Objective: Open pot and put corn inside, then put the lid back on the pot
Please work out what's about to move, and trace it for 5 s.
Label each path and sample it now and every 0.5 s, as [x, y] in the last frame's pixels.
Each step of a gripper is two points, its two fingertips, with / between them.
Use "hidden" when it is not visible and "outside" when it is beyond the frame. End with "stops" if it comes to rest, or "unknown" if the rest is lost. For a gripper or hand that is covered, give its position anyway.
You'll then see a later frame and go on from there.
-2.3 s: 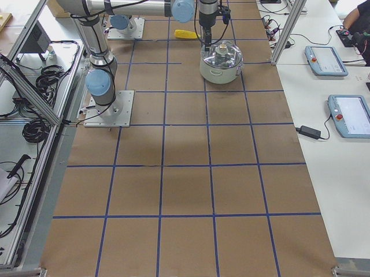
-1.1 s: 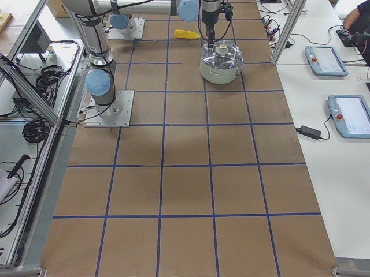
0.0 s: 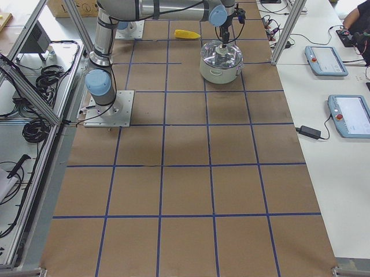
glass pot lid: [221, 54] [221, 54] [221, 54] [221, 54] [220, 51] [218, 47] [214, 47] [208, 49] [202, 51] stops
yellow corn cob: [187, 35] [187, 35] [187, 35] [187, 35] [187, 35] [187, 35] [187, 35] [187, 35] [187, 35] [189, 33] [192, 30]
robot's left gripper: outside outside outside outside outside outside outside [191, 8]/[190, 15] [186, 26]/[185, 33] [184, 30]/[182, 37] [184, 31]/[183, 37]
robot's right gripper: [222, 38]/[224, 48] [224, 42]/[226, 52] [224, 44]/[226, 53] [224, 47]/[225, 52] [223, 44]/[225, 49] [222, 39]/[224, 45] [218, 39]/[219, 45] [210, 40]/[210, 46] [206, 43]/[207, 49] stops

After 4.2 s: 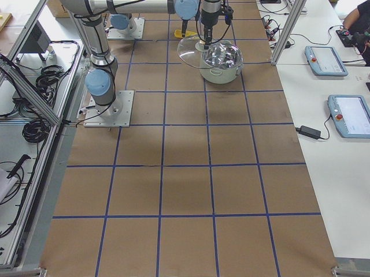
glass pot lid: [199, 52] [200, 52] [200, 51] [200, 51] [200, 51] [201, 51] [201, 52] [202, 53] [202, 52] [203, 48] [204, 43]
yellow corn cob: [187, 35] [190, 31] [194, 28] [203, 20] [215, 18] [223, 27] [223, 36] [224, 45] [224, 52] [222, 56] [221, 59]
robot's left gripper: [185, 29]/[184, 37] [183, 31]/[182, 37] [186, 31]/[186, 34] [200, 19]/[200, 21] [210, 17]/[210, 19] [215, 33]/[216, 35] [219, 45]/[220, 47] [219, 50]/[219, 53] [219, 47]/[220, 54] [220, 40]/[222, 48] [221, 14]/[223, 21]

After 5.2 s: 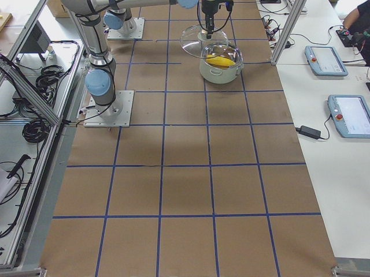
glass pot lid: [204, 42] [210, 45] [217, 49] [220, 51] stops
robot's left gripper: [217, 2]/[218, 9] outside outside stops
robot's right gripper: [208, 33]/[209, 39] [215, 32]/[216, 38] [221, 41]/[223, 46] [224, 45]/[225, 50] stops

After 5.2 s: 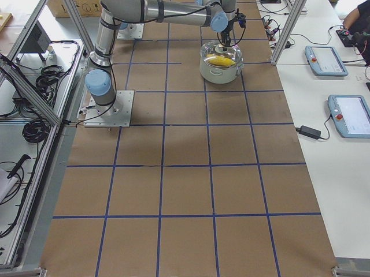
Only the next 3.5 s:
robot's right gripper: [224, 46]/[225, 51] [224, 46]/[225, 51] [224, 45]/[226, 50] [225, 46]/[226, 51] [227, 41]/[229, 47] [230, 33]/[232, 41] [221, 33]/[224, 44] [209, 39]/[210, 51]

